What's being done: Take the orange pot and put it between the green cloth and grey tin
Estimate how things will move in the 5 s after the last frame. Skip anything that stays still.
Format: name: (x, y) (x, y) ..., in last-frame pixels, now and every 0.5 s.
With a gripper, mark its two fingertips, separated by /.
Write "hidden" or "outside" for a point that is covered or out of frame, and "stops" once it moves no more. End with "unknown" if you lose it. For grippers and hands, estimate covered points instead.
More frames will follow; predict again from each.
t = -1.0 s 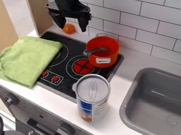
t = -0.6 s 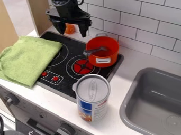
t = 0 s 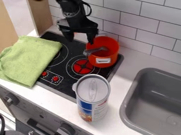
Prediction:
orange pot: (102, 51) (102, 51) (102, 51) (103, 51) (104, 49) (97, 49) (76, 43) (65, 48) (60, 58) (57, 67) (57, 69)
grey utensil: (94, 51) (97, 52) (99, 53) (99, 53) (102, 51) (93, 50) (72, 44) (61, 48) (56, 60) (52, 69) (52, 71)
black robot gripper: (71, 41)/(92, 44) (74, 47)/(95, 51) (75, 50)/(95, 53) (82, 51)/(93, 52) (86, 50)/(91, 50) (79, 48)/(84, 48) (59, 42)/(65, 42) (48, 46)/(54, 47) (43, 57)/(48, 58) (39, 66)/(44, 68) (38, 67)/(47, 69)

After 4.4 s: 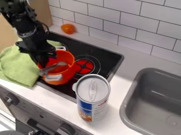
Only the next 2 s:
orange pot: (57, 67) (57, 68) (57, 70) stops
grey utensil: (52, 68) (52, 71) (52, 73) stops
black robot gripper: (39, 66)/(44, 67) (38, 67)/(47, 69) (38, 68)/(50, 70) (34, 61)/(50, 63) (37, 51)/(56, 54)

